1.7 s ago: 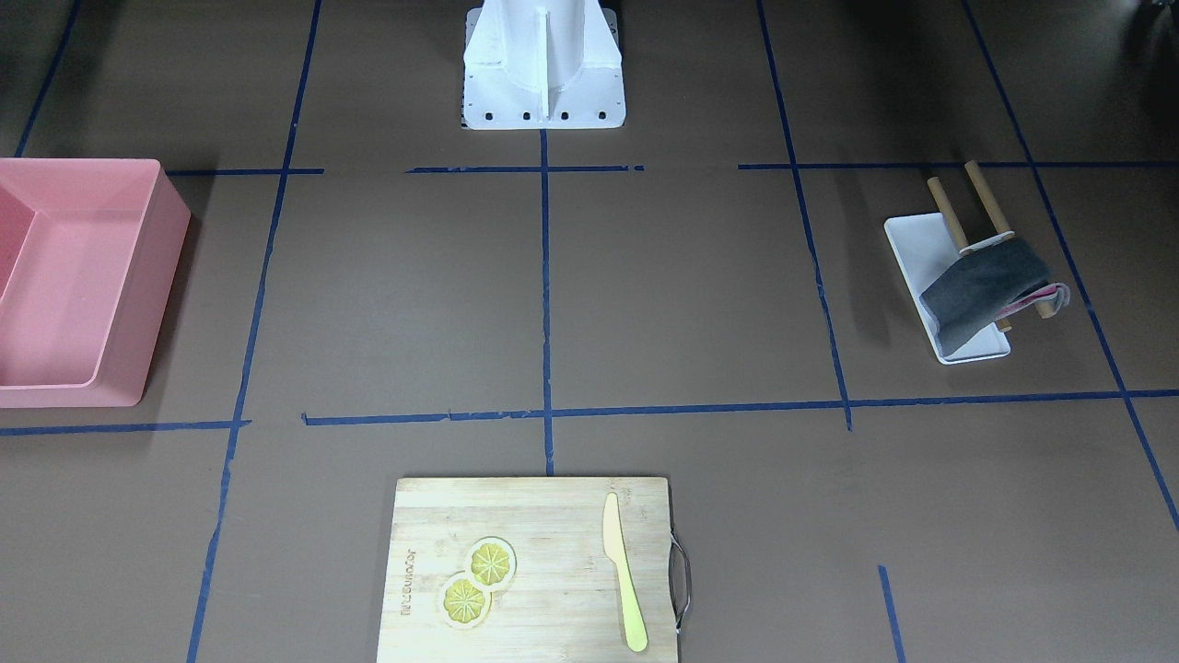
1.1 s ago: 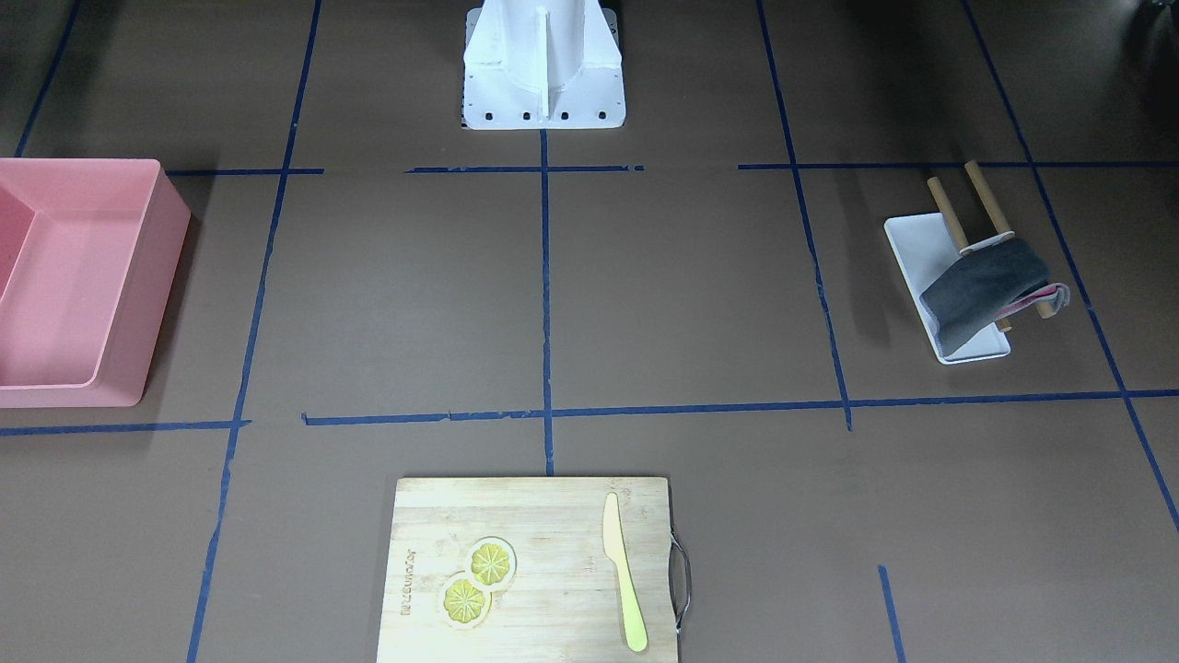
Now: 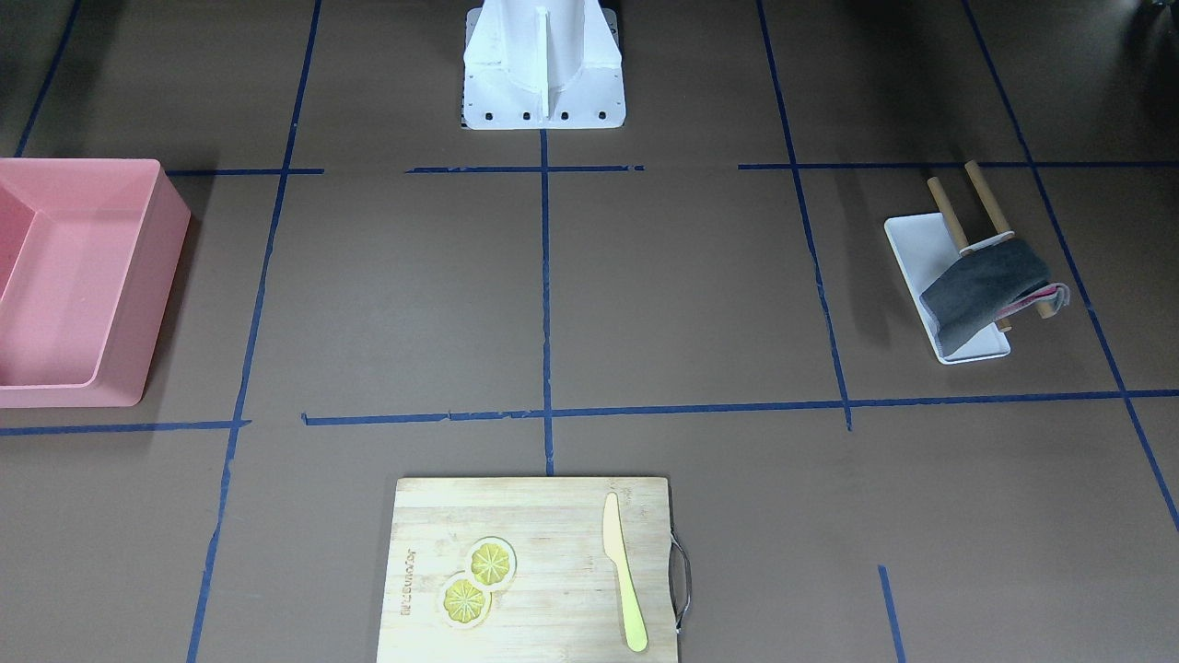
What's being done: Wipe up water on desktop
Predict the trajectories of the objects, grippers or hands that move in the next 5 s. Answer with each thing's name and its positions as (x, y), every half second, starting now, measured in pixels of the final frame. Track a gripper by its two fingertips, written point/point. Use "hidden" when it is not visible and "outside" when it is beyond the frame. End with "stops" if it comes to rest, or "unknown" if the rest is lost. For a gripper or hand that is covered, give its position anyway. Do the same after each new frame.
robot's left gripper: outside outside outside (1168, 222)/(1120, 217) (1100, 243)/(1051, 243) (1076, 251)/(1025, 250) (1062, 254)/(1011, 252) (1058, 266)/(1008, 264) (1051, 269)/(1009, 267) (1040, 271)/(1013, 270) (1032, 270)/(1020, 270)

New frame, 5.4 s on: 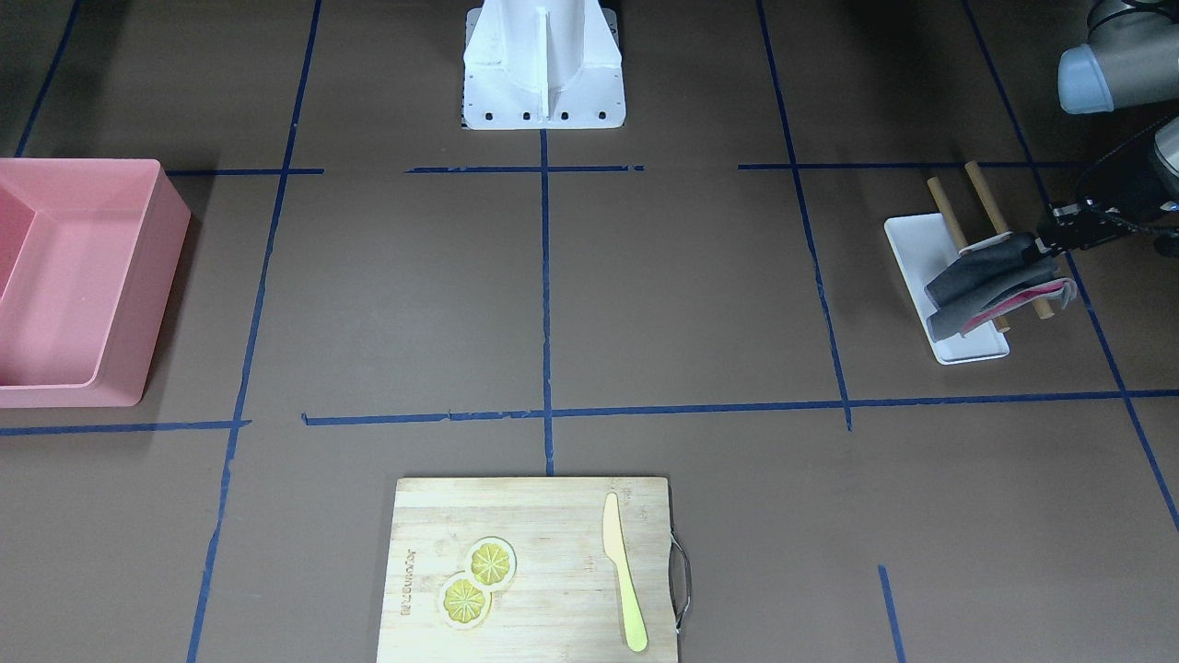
grey and pink cloth: (997, 285) (991, 268) (985, 250) (979, 232) (882, 247) (772, 267) (662, 286) (593, 266) (541, 233) (528, 218) (520, 208)
robot's left gripper: (1029, 266)/(1024, 265) (1079, 254)/(1077, 254) (1100, 219)/(1097, 219) (1037, 192)/(1034, 193) (873, 189)/(870, 189) (722, 199)/(719, 198) (662, 247)/(659, 246) (626, 240)/(623, 239) (563, 197)/(560, 195) (548, 184)/(545, 182) (544, 172)/(541, 169)
robot's right gripper: outside outside outside outside (95, 305)/(11, 344) (272, 271)/(197, 321) (432, 223)/(372, 278) (497, 187)/(444, 245) (512, 176)/(462, 235) stops

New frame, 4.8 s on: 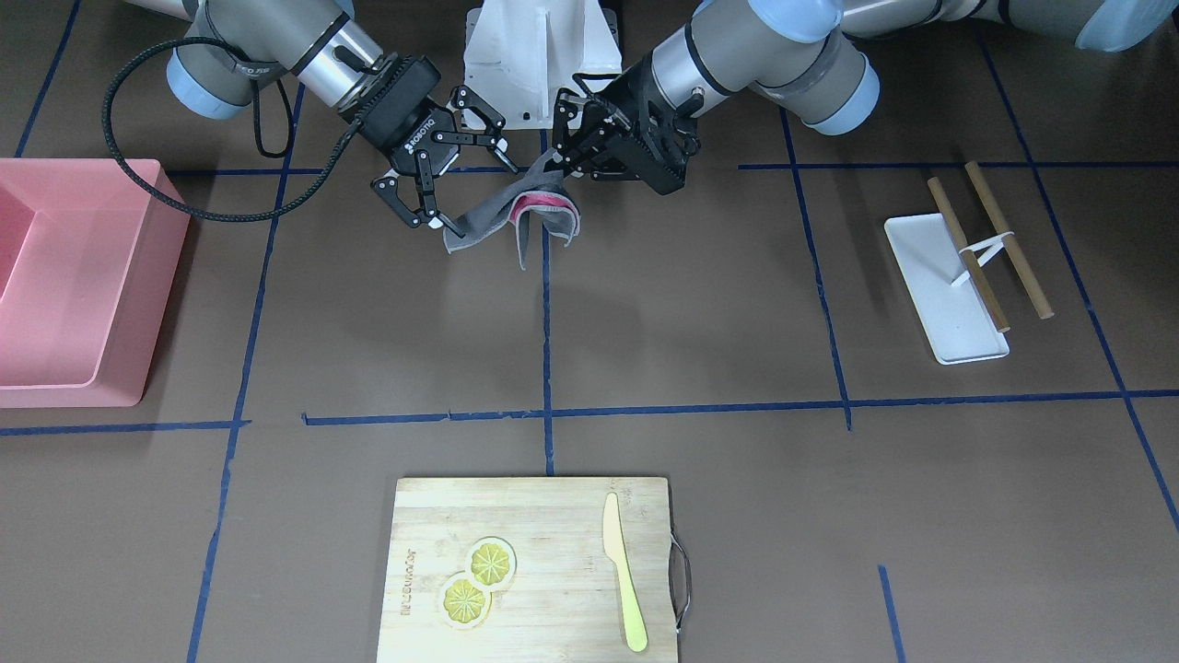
grey and pink cloth: (519, 208) (521, 207) (522, 206) (526, 205) (528, 206) (528, 211) (515, 226) (496, 226) (472, 222) (393, 248) (366, 258)
robot's left gripper: (545, 175)/(542, 173) (543, 171)/(540, 169) (543, 172)/(540, 169) (543, 172)/(541, 170) (543, 172)/(540, 169) (544, 173)/(540, 169) (563, 183)/(524, 152) (580, 189)/(524, 143) (648, 204)/(589, 161) (791, 247)/(731, 211) (957, 291)/(888, 259)
robot's right gripper: (515, 174)/(466, 233) (522, 170)/(476, 227) (524, 170)/(481, 224) (521, 178)/(489, 219) (509, 200)/(508, 201) (508, 201)/(507, 202) (508, 200)/(507, 201) (503, 193)/(502, 195) (455, 193)/(454, 194) (369, 224)/(368, 225) (316, 225)/(314, 226)

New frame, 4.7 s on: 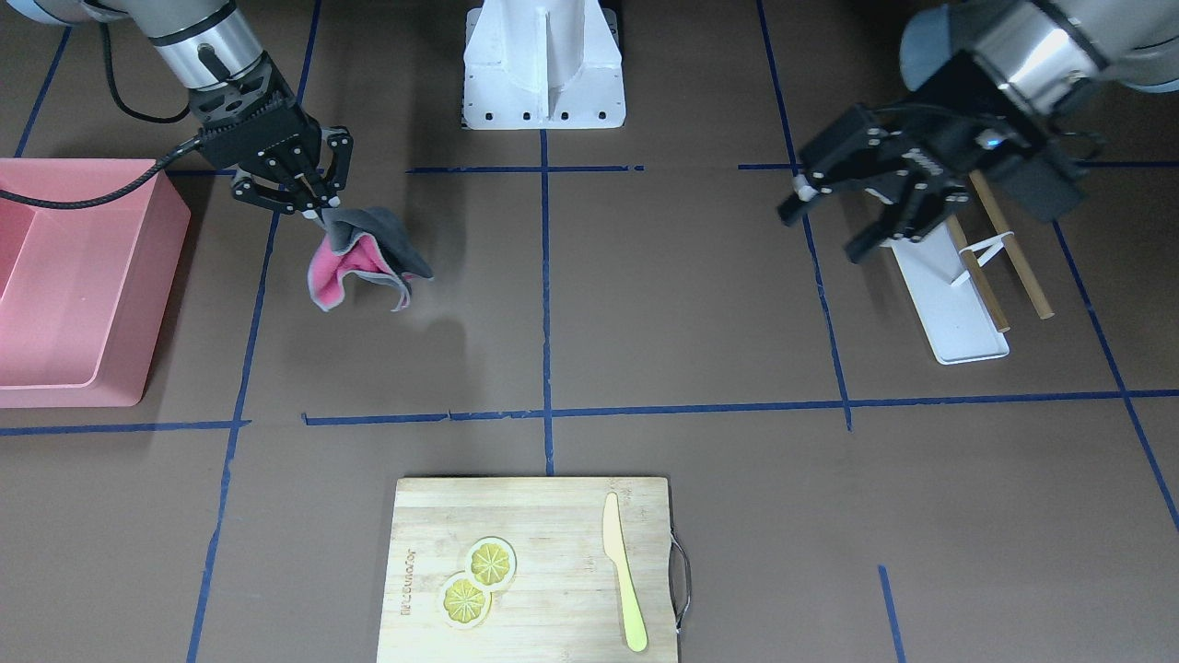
grey and pink cloth: (363, 258) (368, 259) (373, 259) (390, 268) (373, 299) (326, 345) (309, 364) (353, 326) (397, 289) (430, 263) (411, 292)
robot's left gripper: (850, 263)/(789, 228) (1022, 292)/(941, 268) (1133, 269)/(1037, 256) outside/(1092, 248) outside/(1117, 243) outside/(1131, 237) outside/(1133, 238) outside/(1136, 241) outside/(1137, 243) outside/(1142, 242) outside/(1177, 233)
robot's right gripper: (339, 229)/(337, 230) (308, 223)/(306, 223) (322, 214)/(320, 215) (348, 241)/(346, 242) (298, 306)/(296, 306) (205, 382)/(203, 383) (265, 375)/(264, 375) (373, 313)/(372, 314) (446, 226)/(444, 226) (470, 187)/(468, 187) (414, 274)/(413, 274)

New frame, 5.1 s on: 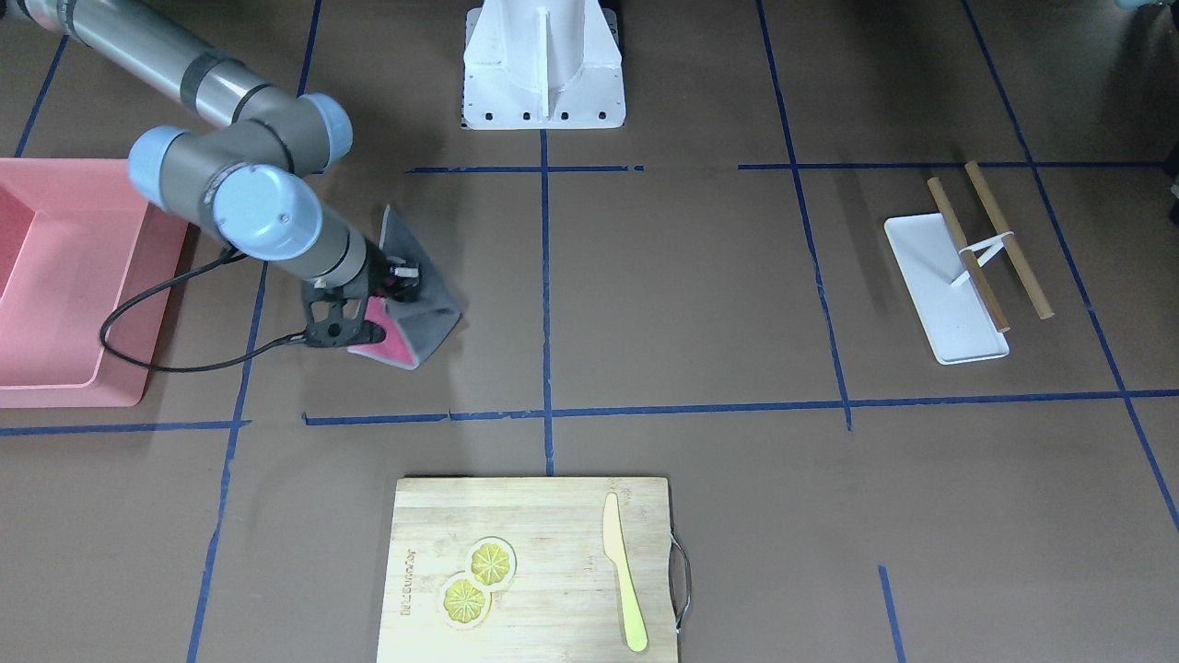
grey and pink cloth: (407, 298) (362, 339) (316, 379) (230, 366) (144, 353) (95, 327) (60, 297) (41, 280) stops
robot's right gripper: (400, 294)/(399, 295) (345, 342)/(344, 342) (298, 358)/(296, 358) (195, 333)/(194, 333) (9, 254)/(7, 255) outside outside outside outside outside outside

